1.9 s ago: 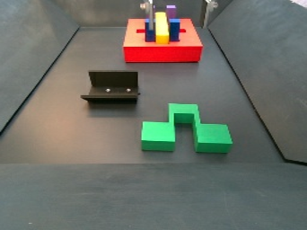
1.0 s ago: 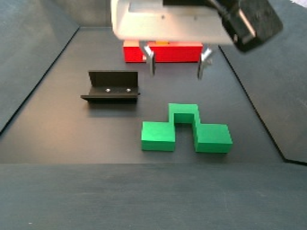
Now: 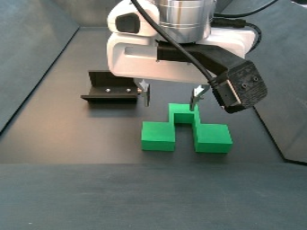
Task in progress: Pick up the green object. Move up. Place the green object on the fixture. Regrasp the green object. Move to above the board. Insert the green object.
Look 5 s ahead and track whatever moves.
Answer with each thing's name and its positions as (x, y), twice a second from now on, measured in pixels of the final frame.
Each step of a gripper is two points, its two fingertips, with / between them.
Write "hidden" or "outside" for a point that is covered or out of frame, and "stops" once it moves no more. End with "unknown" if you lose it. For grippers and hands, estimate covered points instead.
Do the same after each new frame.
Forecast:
gripper: (146, 101)/(188, 107) (152, 101)/(193, 106) (158, 101)/(197, 103) (163, 108)/(202, 109) (162, 112)/(200, 111) (167, 112)/(205, 112) (169, 113)/(206, 113) (167, 111)/(204, 114) (167, 112)/(205, 116) (169, 115)/(207, 119) (180, 115)/(197, 117)

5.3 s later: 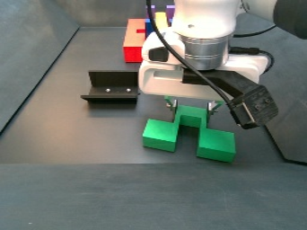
green bridge-shaped block: (189, 134) (187, 131) (184, 128) (182, 112) (164, 105) (142, 97) (125, 85) (109, 70) (98, 59) (95, 56) (96, 64)
gripper: (180, 116)/(197, 118) (176, 115)/(193, 116) (174, 111)/(191, 112) (177, 95)/(195, 97) (158, 86)/(176, 90) (137, 76)/(156, 80) (116, 64)/(136, 66) (101, 50)/(121, 52) (90, 35)/(109, 37) (89, 36)/(105, 38) (90, 47)/(106, 49)

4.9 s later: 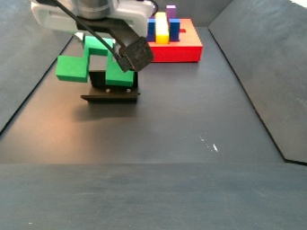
green bridge-shaped block: (96, 64) (96, 63) (94, 61) (96, 63) (98, 66) (106, 73) (107, 76) (107, 78) stops
gripper: (90, 45)/(106, 47) (89, 42)/(105, 44) (86, 38)/(103, 40) (92, 39)/(108, 41) (92, 46)/(108, 48) (102, 50)/(118, 53) (93, 55)/(121, 58) (87, 46)/(123, 50) (84, 33)/(121, 34) (87, 35)/(122, 31) (88, 32)/(122, 25)

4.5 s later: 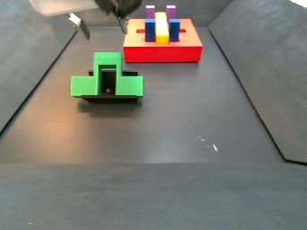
gripper: (87, 35)/(122, 31) (88, 32)/(122, 25) (86, 28)/(119, 22) (84, 29)/(117, 24) (80, 24)/(114, 24) (75, 21)/(112, 27) (75, 25)/(111, 29) (79, 32)/(114, 35) (87, 47)/(122, 49) (94, 55)/(128, 57) (88, 59)/(123, 61)

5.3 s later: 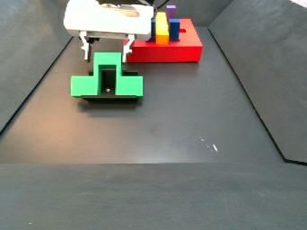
green bridge-shaped block: (107, 78) (107, 78) (103, 77) (102, 76) (101, 75) (91, 39) hidden hidden hidden hidden hidden
gripper: (88, 60)/(122, 63) (88, 61)/(123, 63) (97, 60)/(113, 61) (95, 59)/(111, 60) (95, 57)/(111, 59) (83, 18)/(102, 20) outside outside outside outside outside

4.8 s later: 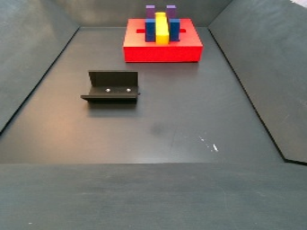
green bridge-shaped block: hidden hidden (157, 1) (157, 2) (156, 3) (158, 5) (158, 7) (161, 9) stops

